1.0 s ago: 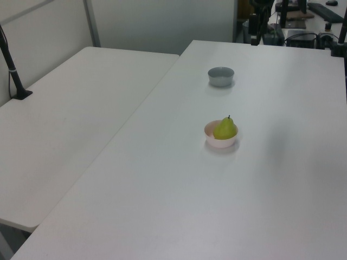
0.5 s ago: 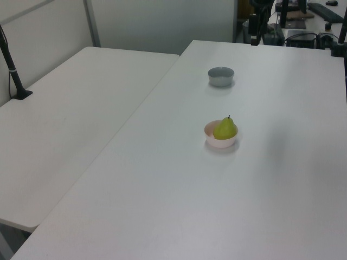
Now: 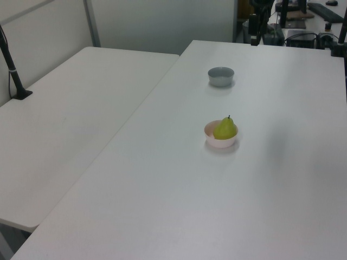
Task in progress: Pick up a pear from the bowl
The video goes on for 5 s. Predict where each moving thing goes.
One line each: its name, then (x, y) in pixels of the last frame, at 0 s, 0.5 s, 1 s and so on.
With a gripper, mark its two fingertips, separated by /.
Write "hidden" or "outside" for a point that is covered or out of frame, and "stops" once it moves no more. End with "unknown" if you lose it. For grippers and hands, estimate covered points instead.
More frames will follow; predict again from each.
gripper: (263, 34)/(255, 46) (262, 35)/(254, 47) (258, 42)/(252, 54) (248, 60)/(244, 73) (235, 91)/(233, 105) (230, 107)/(228, 121) (227, 115)/(226, 130) (225, 120)/(224, 135) (223, 125)/(222, 139) stops

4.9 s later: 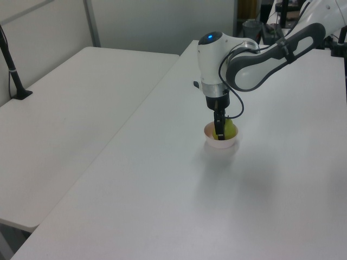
green pear: (224, 130) (227, 120) (237, 88) (245, 68) (251, 53) (240, 74) (238, 88) (237, 97) stops
gripper: (222, 127)/(222, 139) (225, 116)/(225, 129) (236, 85)/(233, 96) (243, 67)/(240, 76) (250, 52)/(247, 61) (239, 72)/(236, 81) (237, 90)/(234, 99) (238, 93)/(234, 103) (237, 91)/(234, 103) (234, 73)/(229, 85) (238, 58)/(233, 71)

